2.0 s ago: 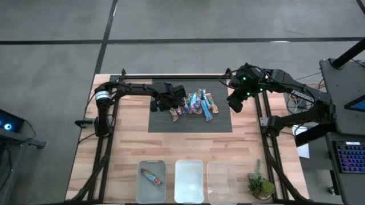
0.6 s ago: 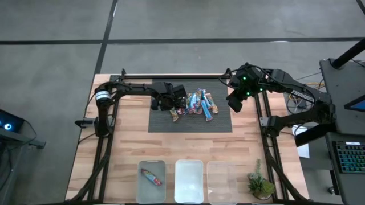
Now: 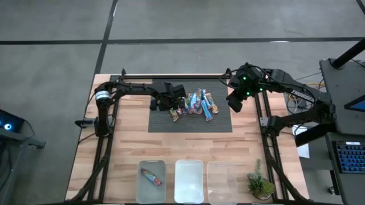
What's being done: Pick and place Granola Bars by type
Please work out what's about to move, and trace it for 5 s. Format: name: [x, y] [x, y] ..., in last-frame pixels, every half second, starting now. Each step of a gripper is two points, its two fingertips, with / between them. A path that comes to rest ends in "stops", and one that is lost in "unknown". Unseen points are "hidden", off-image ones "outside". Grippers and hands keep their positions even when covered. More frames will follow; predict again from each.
gold-wrapped granola bar: [172, 111] [172, 111] [172, 111] [172, 111] [172, 111] [172, 111] [173, 111] [174, 111] [173, 111] [174, 109] [182, 110]
robot's left gripper: [168, 110]/[173, 110] [169, 109]/[174, 109] [169, 108]/[174, 108] [169, 107]/[174, 106] [169, 108]/[174, 107] [169, 109]/[174, 108] [170, 110]/[175, 109] [171, 110]/[176, 109] [171, 110]/[174, 109] [172, 107]/[175, 107] [178, 98]/[181, 98]

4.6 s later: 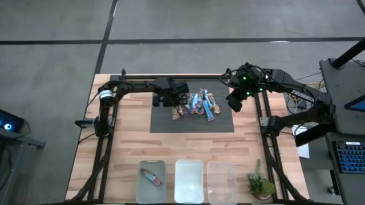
gold-wrapped granola bar: [175, 108] [183, 110] [192, 113] [201, 115] [210, 133] [215, 154] [218, 160] [218, 163] [218, 166] [224, 167] [232, 171]
robot's left gripper: [172, 106]/[175, 105] [180, 97]/[183, 98] [189, 105]/[192, 106] [202, 109]/[205, 110] [215, 127]/[216, 129] [219, 151]/[220, 154] [223, 155]/[224, 159] [224, 160]/[225, 162] [221, 162]/[222, 164] [225, 162]/[226, 164] [237, 168]/[238, 170]
robot's right gripper: [226, 99]/[226, 99] [226, 99]/[226, 99] [228, 99]/[228, 99] [241, 105]/[241, 105] [252, 106]/[252, 106] [262, 103]/[262, 103] [264, 101]/[264, 101] [260, 101]/[260, 101] [256, 105]/[256, 105] stops

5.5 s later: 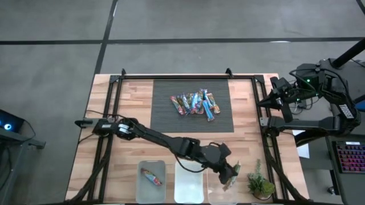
gold-wrapped granola bar: [232, 176] [224, 176] [220, 178] [222, 181] [221, 179] [221, 176] [221, 173] [220, 177] stops
robot's left gripper: [236, 173]/[237, 175] [227, 173]/[229, 175] [223, 177]/[225, 178] [224, 178]/[226, 178] [223, 178]/[226, 178] [223, 178]/[226, 178] [221, 178]/[226, 177] [221, 178]/[226, 178] [224, 175]/[226, 176] [224, 166]/[224, 166] [203, 132]/[203, 132]

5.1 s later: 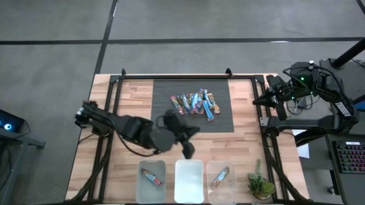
robot's left gripper: [199, 127]/[199, 127] [182, 115]/[182, 115] [161, 99]/[161, 99] [160, 95]/[160, 95] [160, 100]/[160, 100] [160, 99]/[160, 99] [160, 95]/[160, 95] [158, 94]/[158, 94] [158, 94]/[158, 94] [158, 94]/[158, 94] [155, 92]/[155, 92]
robot's right gripper: [252, 103]/[252, 103] [243, 97]/[243, 97] [227, 94]/[227, 94] [214, 94]/[214, 94] [204, 97]/[204, 97] [199, 93]/[199, 93] [201, 85]/[202, 84] [211, 87]/[215, 84] [219, 86]/[224, 83] [219, 86]/[224, 83] [215, 91]/[220, 89]

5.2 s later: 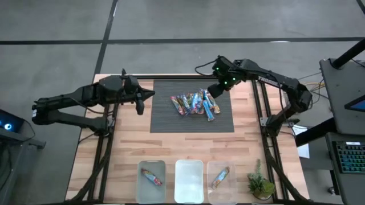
robot's right gripper: [214, 93]/[219, 91] [213, 97]/[218, 94] [211, 97]/[216, 94] [213, 99]/[218, 96] [211, 102]/[215, 100] [211, 104]/[216, 103] [211, 105]/[215, 103] [212, 106]/[216, 104] [212, 105]/[214, 104] [214, 105]/[215, 105] [214, 97]/[215, 97]

